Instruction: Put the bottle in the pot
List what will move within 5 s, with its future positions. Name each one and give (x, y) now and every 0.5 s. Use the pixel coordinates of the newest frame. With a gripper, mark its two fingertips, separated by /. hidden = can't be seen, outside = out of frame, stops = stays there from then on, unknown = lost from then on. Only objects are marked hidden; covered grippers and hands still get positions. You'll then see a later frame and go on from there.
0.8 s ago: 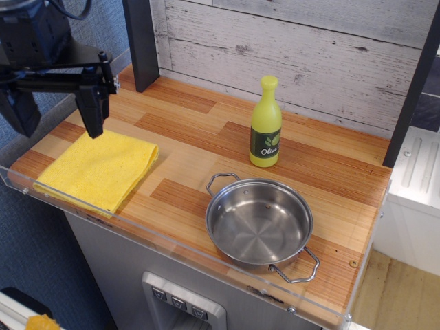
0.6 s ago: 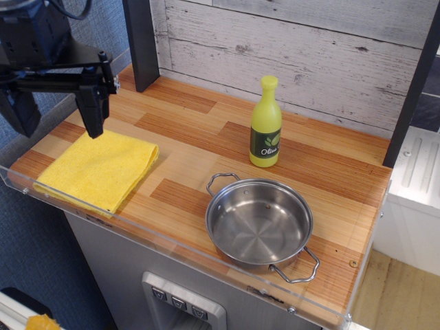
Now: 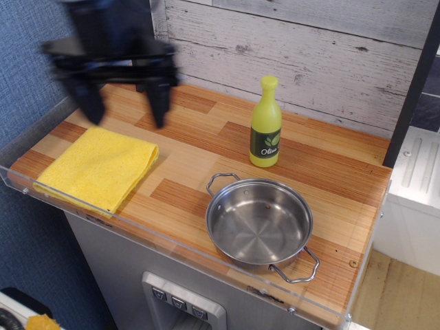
yellow-green olive oil bottle: (266, 125) (266, 125) (266, 125) (264, 125) (253, 127) (242, 128) (232, 130) (243, 169) (249, 200) (254, 203) (261, 207)
black robot gripper: (96, 124)/(159, 126) (195, 92)/(253, 102) (230, 89)/(283, 100) (240, 96)/(290, 105) (232, 100)/(275, 107) (224, 104)/(259, 108) (216, 107)/(244, 110) (228, 148)/(256, 152) (233, 181)/(262, 186) (230, 175)/(267, 181) (223, 162)/(275, 168)

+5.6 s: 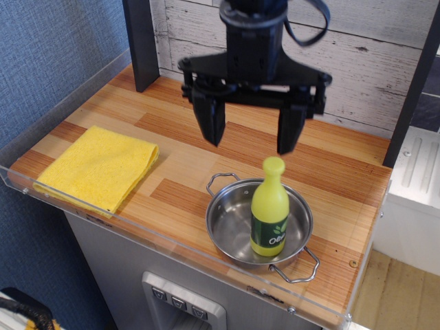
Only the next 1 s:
black robot gripper: (215, 145)/(284, 153) (164, 108)/(231, 110) (133, 85)/(199, 84)

